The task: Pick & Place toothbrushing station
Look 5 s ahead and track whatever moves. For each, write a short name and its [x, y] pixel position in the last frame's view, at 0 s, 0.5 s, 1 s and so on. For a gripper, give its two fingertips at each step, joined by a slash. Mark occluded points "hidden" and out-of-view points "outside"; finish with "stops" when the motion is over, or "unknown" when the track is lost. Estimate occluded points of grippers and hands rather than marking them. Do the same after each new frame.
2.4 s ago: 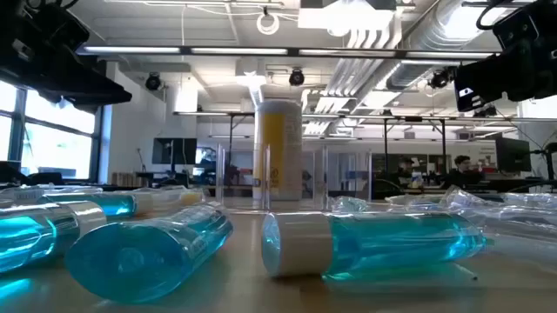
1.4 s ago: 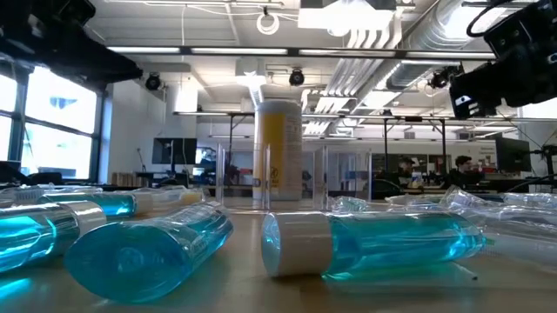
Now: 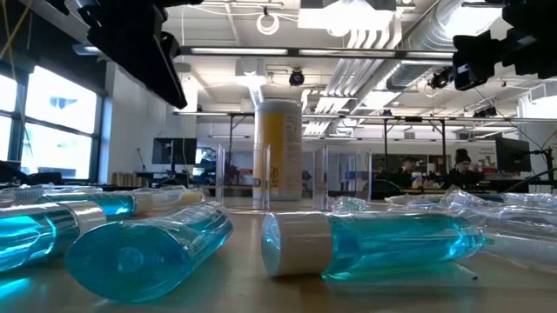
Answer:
robot's left gripper: [182, 108]/[177, 105] [156, 128]/[166, 122] [140, 170]/[154, 168] [145, 173]/[157, 172] [144, 172]/[168, 171] [125, 204]/[151, 210] [119, 223]/[129, 228] [150, 200]/[156, 203] outside outside outside
robot's right gripper: [500, 14]/[454, 41] outside/[488, 36] outside/[517, 33] outside/[526, 30] outside/[540, 41] outside/[536, 46] outside/[536, 45] outside/[537, 46] outside outside outside

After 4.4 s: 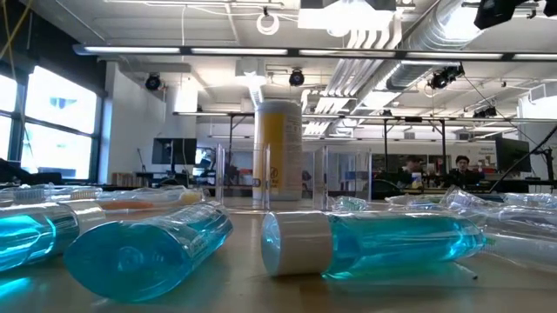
small blue mouthwash bottle: hidden hidden hidden [377, 5] [379, 9] [390, 9] [401, 6] [399, 13] [395, 20] [393, 24] [392, 28]
robot's left gripper: outside outside outside outside outside outside outside outside outside [392, 15]/outside [394, 16]/outside
robot's right gripper: outside outside outside/[383, 11] outside/[365, 10] [368, 4]/[366, 9] [381, 3]/[378, 9] outside [386, 16]/[381, 21] [384, 33]/[379, 37] [378, 45]/[374, 49] [378, 47]/[374, 51]

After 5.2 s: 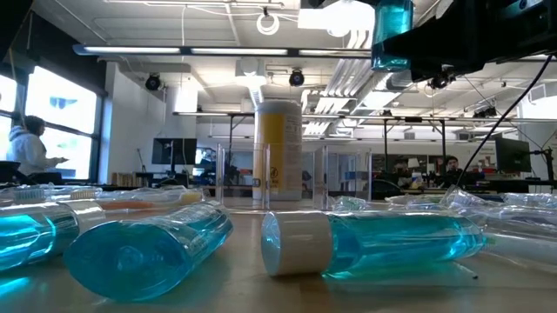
small blue mouthwash bottle: [393, 29] [394, 29] [361, 36] [319, 43] [254, 57] [226, 23] [281, 83] [282, 112] [283, 141] [285, 162] [288, 171]
robot's left gripper: [399, 11]/outside [398, 11]/[407, 1] [356, 16]/[365, 7] [305, 34]/[312, 31] [267, 48]/[271, 47] [242, 18]/[245, 16] [290, 71]/[294, 67] [295, 100]/[299, 96] [289, 119]/[293, 116] [292, 151]/[297, 150] [292, 155]/[299, 154]
robot's right gripper: [379, 50]/[375, 54] [382, 49]/[376, 54] [383, 72]/[370, 87] [392, 92]/[379, 112] [420, 114]/[400, 137] [439, 109]/[416, 134] [468, 102]/[434, 131] [475, 104]/[438, 132] [468, 105]/[434, 131] [471, 112]/[437, 137] [471, 112]/[437, 137]

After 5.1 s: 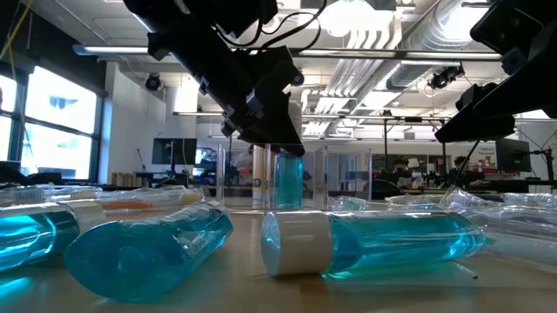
orange toothbrush in clear wrapper: [150, 201] [150, 201] [150, 201] [150, 201] [150, 201] [150, 201] [145, 200] [138, 200] [132, 199] hidden hidden
robot's left gripper: [290, 157]/[299, 156] [294, 155]/[304, 152] [295, 145]/[305, 143] [302, 77]/[310, 72] [185, 88]/[190, 87] [159, 165]/[164, 170] [158, 196]/[165, 200] [152, 216]/[156, 218] [139, 183]/[139, 183] [184, 54]/[184, 54] outside
robot's right gripper: [471, 112]/[437, 137] [471, 112]/[437, 137] [471, 112]/[437, 137] [472, 116]/[438, 139] [480, 114]/[443, 139] [479, 114]/[442, 138] [489, 115]/[448, 140] stops

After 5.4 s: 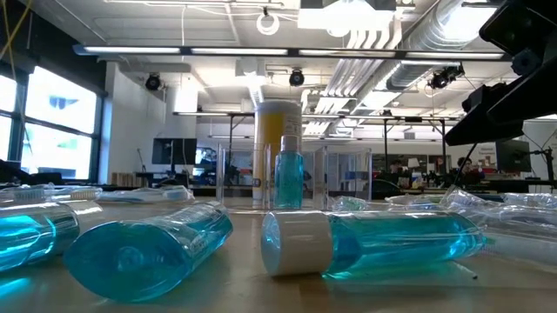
orange toothbrush in clear wrapper: hidden hidden hidden hidden hidden hidden hidden [303, 3] [307, 3] [299, 6] [316, 14]
robot's right gripper: [485, 118]/[447, 140] [500, 108]/[458, 140] [420, 53]/[401, 92] outside outside outside outside outside outside outside outside

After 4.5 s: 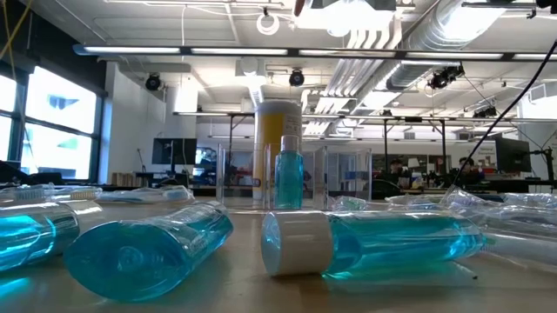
orange toothbrush in clear wrapper: [299, 6] [316, 14] [321, 20] [327, 26] [330, 30] [330, 30] [353, 33] [378, 48] [358, 75] [338, 103] [326, 120]
robot's right gripper: outside outside outside outside outside outside outside outside [314, 41]/[315, 44] [307, 78]/[309, 81] [309, 79]/[316, 88]

